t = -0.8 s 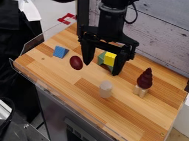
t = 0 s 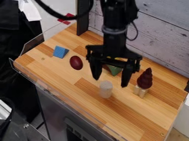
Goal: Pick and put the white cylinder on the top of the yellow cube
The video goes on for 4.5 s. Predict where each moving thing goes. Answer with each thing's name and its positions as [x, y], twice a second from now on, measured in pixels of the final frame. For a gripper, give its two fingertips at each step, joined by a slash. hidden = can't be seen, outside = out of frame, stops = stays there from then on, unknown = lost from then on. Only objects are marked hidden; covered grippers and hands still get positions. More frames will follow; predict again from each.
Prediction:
white wooden cylinder: [106, 89] [106, 89] [108, 90] [109, 87] [113, 72] [117, 55] [118, 45] [115, 47] [113, 50] [112, 51]
black robot gripper: [97, 79]/[123, 87] [95, 90]/[120, 96] [98, 93]/[117, 97] [101, 89]/[117, 93] [104, 74]/[120, 78] [108, 57]/[124, 61] [109, 47]/[125, 51] [106, 49]/[121, 52] [104, 51]/[119, 55] [100, 53]/[121, 57]

